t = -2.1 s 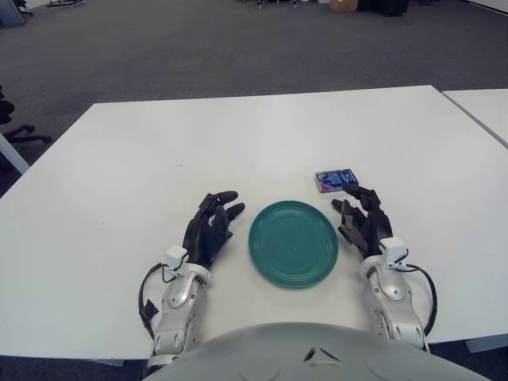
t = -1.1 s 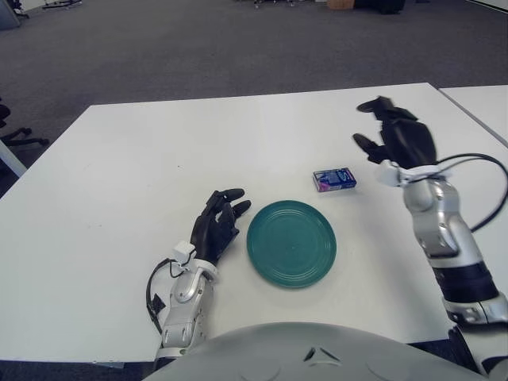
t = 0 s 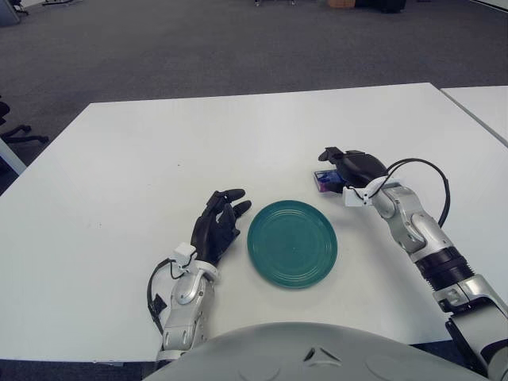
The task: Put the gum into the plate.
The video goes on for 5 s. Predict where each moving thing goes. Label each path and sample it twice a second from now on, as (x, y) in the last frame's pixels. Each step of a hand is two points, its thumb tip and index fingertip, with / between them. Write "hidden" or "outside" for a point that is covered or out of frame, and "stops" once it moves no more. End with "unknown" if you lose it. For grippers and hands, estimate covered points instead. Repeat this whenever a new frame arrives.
blue and pink gum pack: (336, 180) (336, 180) (341, 174) (345, 173) (346, 171) (347, 167) (346, 167) (347, 167) (348, 154) (336, 140) (317, 147)
right robot hand: (326, 186)/(319, 159) (326, 198)/(318, 171) (331, 194)/(322, 168) (334, 191)/(327, 165) (334, 187)/(328, 162) (333, 183)/(328, 158) (332, 182)/(328, 158) (334, 181)/(329, 157) (338, 170)/(328, 144) (330, 159)/(314, 132) (314, 167)/(293, 140)

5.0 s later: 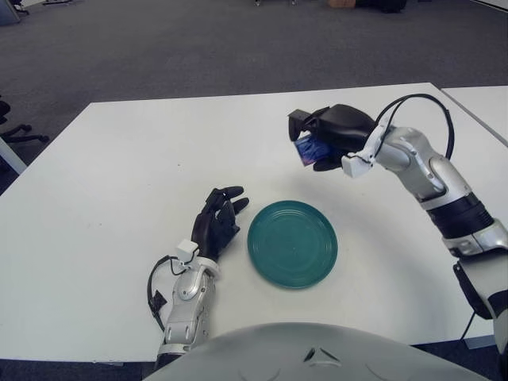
blue and pink gum pack: (317, 147) (298, 172) (277, 208) (284, 219) (283, 227) (283, 235) (282, 243) stops
left robot hand: (227, 202)/(243, 190) (226, 201)/(241, 190) (223, 200)/(237, 189) (220, 199)/(236, 187) (220, 201)/(234, 187) (219, 202)/(232, 187) (219, 203)/(229, 187) (217, 204)/(227, 184) stops
right robot hand: (314, 167)/(293, 140) (297, 195)/(272, 166) (283, 229)/(251, 203) (295, 240)/(260, 218) (291, 248)/(257, 222) (287, 256)/(254, 226) (283, 264)/(251, 230) (285, 257)/(248, 213) (288, 243)/(252, 192) (294, 197)/(280, 153) (327, 166)/(322, 137)

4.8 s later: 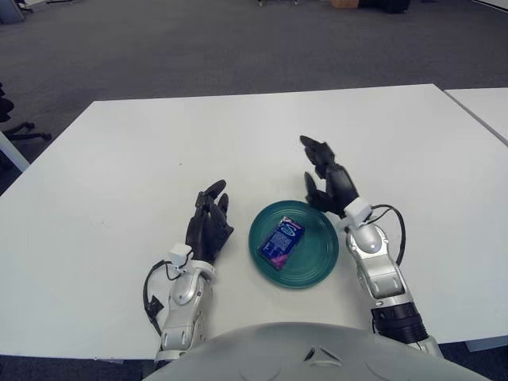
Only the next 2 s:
right robot hand: (306, 173)/(301, 137) (350, 164)/(346, 141) (364, 185)/(356, 163) (361, 191)/(356, 171) (358, 197)/(355, 179)

